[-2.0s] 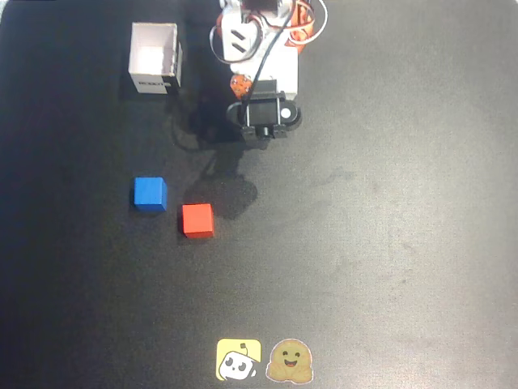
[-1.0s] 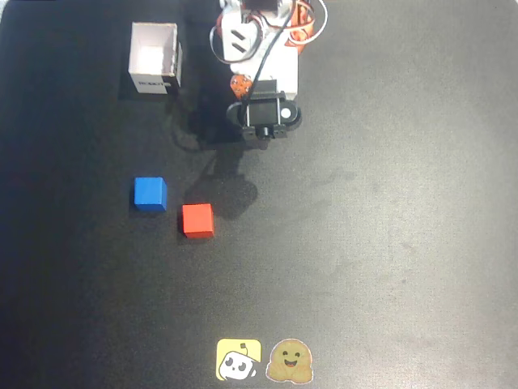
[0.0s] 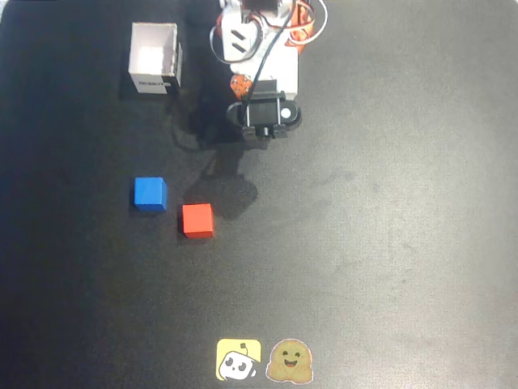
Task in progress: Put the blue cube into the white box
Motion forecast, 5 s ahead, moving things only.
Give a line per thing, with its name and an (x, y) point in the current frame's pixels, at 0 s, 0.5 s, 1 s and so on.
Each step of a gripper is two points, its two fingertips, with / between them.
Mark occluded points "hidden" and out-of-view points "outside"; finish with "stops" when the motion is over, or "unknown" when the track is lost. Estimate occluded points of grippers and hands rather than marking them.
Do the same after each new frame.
gripper: (269, 131)/(269, 131) (270, 137)/(270, 137) (223, 162)/(222, 162) (173, 183)/(172, 183) (145, 187)/(134, 186) (159, 194)/(133, 191) (163, 197)/(127, 194) (172, 188)/(136, 186) (173, 185)/(137, 182) (170, 182)/(135, 179) (165, 187)/(130, 183)

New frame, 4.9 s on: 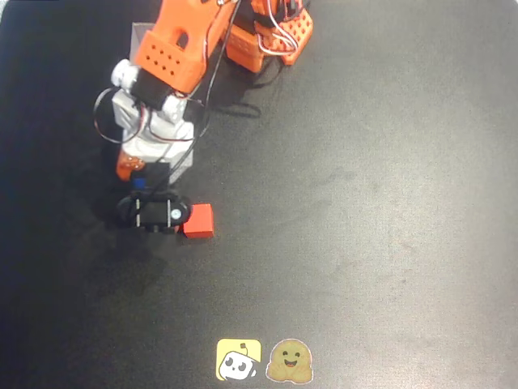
blue cube: (150, 194) (151, 196) (150, 188) (141, 143) (134, 93) (142, 56) (150, 38) (149, 39) (149, 39) (150, 45) hidden
gripper: (167, 184)/(132, 180) (166, 201)/(131, 197) (165, 203)/(144, 201) (156, 170)/(134, 167) (147, 110)/(125, 102) (154, 68)/(134, 56) (162, 55)/(145, 40) (161, 59)/(145, 44) (157, 58)/(140, 43) (153, 58)/(132, 39) (147, 63)/(146, 63)

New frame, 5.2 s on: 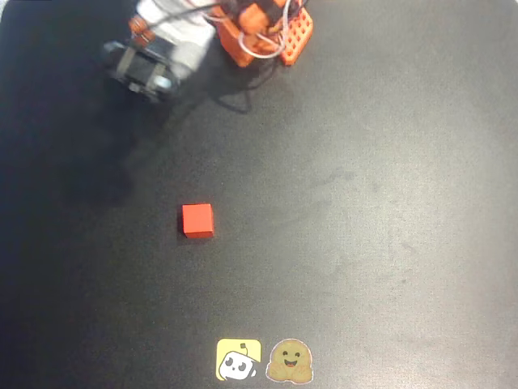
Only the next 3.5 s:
gripper: (153, 87)/(153, 87) (238, 135)/(238, 135) (277, 139)/(277, 139) (264, 133)/(264, 133) stops

